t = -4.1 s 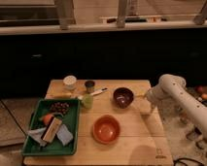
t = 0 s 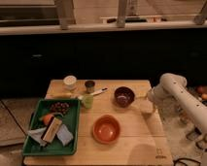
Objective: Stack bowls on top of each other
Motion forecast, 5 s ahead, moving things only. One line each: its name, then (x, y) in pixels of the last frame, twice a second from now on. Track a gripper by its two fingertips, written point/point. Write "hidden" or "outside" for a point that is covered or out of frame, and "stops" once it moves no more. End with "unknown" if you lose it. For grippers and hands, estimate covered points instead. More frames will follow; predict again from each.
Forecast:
dark purple bowl: (124, 97) (125, 97) (125, 97) (125, 97) (126, 98) (127, 99) (127, 99) (128, 100) (128, 101) (129, 101) (129, 102)
robot's right gripper: (152, 113)/(136, 102) (152, 113)/(136, 101) (151, 112)/(135, 101) (148, 110)/(131, 100) (145, 108)/(130, 99) (135, 105)/(131, 102) (132, 104)/(131, 103) (133, 104)/(132, 104) (135, 104)/(134, 104) (137, 105)/(136, 104) (139, 106)/(138, 105)

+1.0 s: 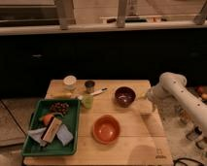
dark purple bowl: (125, 97) (125, 97) (126, 98) (127, 99) (127, 99) (128, 100) (128, 101) (129, 101) (129, 102) (130, 102) (130, 104)
robot's right gripper: (151, 112)/(135, 101) (148, 110)/(131, 100) (145, 108)/(130, 99) (135, 105)/(131, 102) (132, 104)/(131, 103) (133, 104)/(132, 104) (135, 104)/(134, 104) (137, 105)/(136, 104) (139, 106)/(138, 105) (140, 107)/(139, 107) (142, 110)/(141, 110)

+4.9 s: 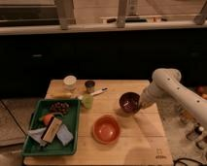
dark purple bowl: (130, 103) (129, 106) (127, 108) (125, 111) (124, 114) (122, 116) (121, 119) (119, 122) (117, 124) (116, 127) (114, 130)
robot's right gripper: (141, 110)/(140, 109) (142, 113)/(141, 112) (142, 115)/(141, 115) (141, 117)/(139, 117) (139, 119)/(138, 118) (138, 121)/(137, 121) (136, 124)/(135, 124) (135, 127)/(134, 127) (133, 128)/(131, 128) (130, 130)/(129, 130) (127, 131)/(126, 131)

